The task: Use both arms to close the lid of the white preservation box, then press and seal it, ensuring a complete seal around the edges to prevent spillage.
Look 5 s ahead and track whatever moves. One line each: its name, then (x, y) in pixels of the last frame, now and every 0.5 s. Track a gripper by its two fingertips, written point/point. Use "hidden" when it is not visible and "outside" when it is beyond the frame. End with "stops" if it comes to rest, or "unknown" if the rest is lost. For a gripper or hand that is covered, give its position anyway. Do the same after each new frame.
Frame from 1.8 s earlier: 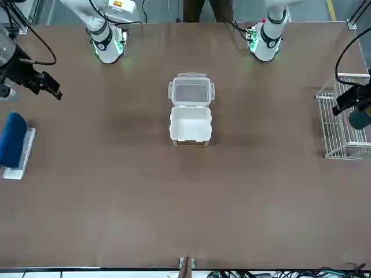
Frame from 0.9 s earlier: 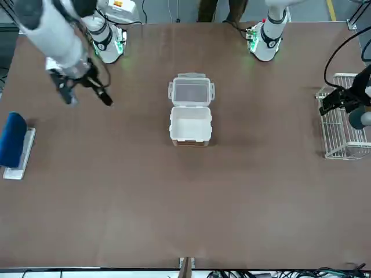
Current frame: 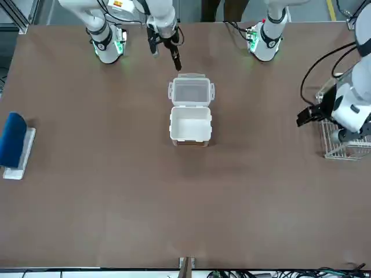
left gripper: (177, 70)/(181, 69) (183, 71)/(187, 70) (181, 78)/(186, 77) (184, 81)/(189, 81) (185, 83)/(190, 82) (186, 82)/(191, 81) stops
right gripper: (298, 126)/(297, 120) (288, 129)/(286, 123) (272, 135)/(270, 129) (269, 138)/(268, 132) (271, 139)/(270, 134) (275, 140)/(274, 134) (280, 138)/(278, 132) (279, 136)/(277, 131) (278, 136)/(277, 130) (280, 136)/(278, 130) (282, 137)/(280, 131)

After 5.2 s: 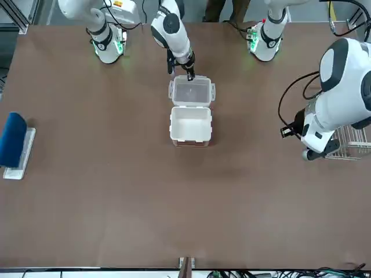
white preservation box with hinged lid: (191, 110) (191, 109) (191, 109) (191, 118) (192, 116) (192, 115) (191, 114) stops
left gripper: (189, 81)/(193, 79) (190, 79)/(194, 79) (190, 80)/(194, 79) (187, 87)/(192, 87) (188, 85)/(193, 84) (188, 83)/(193, 83) (187, 82)/(192, 81) (187, 80)/(192, 79) (186, 81)/(191, 81) (184, 84)/(189, 84) (182, 87)/(187, 87)

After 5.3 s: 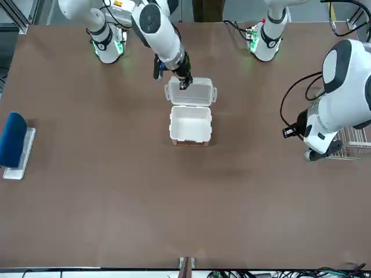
white preservation box with hinged lid: (191, 111) (191, 115) (191, 120) (191, 124) stops
left gripper: (181, 89)/(185, 89) (179, 100)/(184, 100) (176, 113)/(181, 112) (174, 124)/(179, 124) (178, 127)/(183, 126) (181, 130)/(185, 130) (182, 133)/(186, 133) (187, 129)/(191, 129) (190, 126)/(194, 126) stops
right gripper: (285, 138)/(283, 132) (285, 138)/(283, 132) (284, 138)/(283, 133) (282, 140)/(280, 134) (273, 142)/(271, 136) (259, 141)/(258, 136) (240, 138)/(238, 133) (224, 131)/(222, 126) (217, 127)/(216, 123) (215, 126)/(213, 122) (213, 127)/(211, 123)

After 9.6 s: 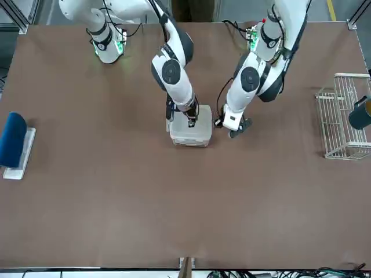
left gripper: (189, 127)/(194, 127) (174, 126)/(179, 126) (149, 144)/(152, 142) (155, 133)/(157, 131) (162, 122)/(162, 119) (168, 122)/(168, 119) (170, 122)/(170, 119) (171, 122)/(171, 120) (171, 122)/(171, 120) (164, 124)/(164, 122) (158, 135)/(159, 132)
right gripper: (217, 127)/(214, 123) (216, 129)/(213, 125) (190, 122)/(187, 118) (180, 123)/(178, 119) (170, 123)/(168, 119) (170, 123)/(168, 119) (170, 123)/(168, 119) (170, 123)/(168, 119) (170, 124)/(168, 120) (175, 129)/(173, 125) (187, 132)/(185, 128)

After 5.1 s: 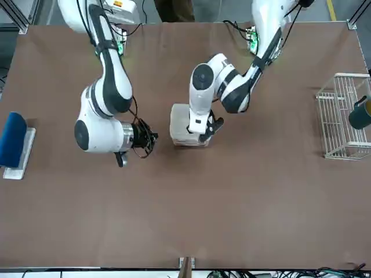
left gripper: (157, 138)/(158, 135) (173, 158)/(172, 155) (187, 151)/(185, 149) (190, 148)/(188, 146) (190, 147)/(189, 145) stops
right gripper: (190, 133)/(187, 129) (197, 136)/(194, 131) stops

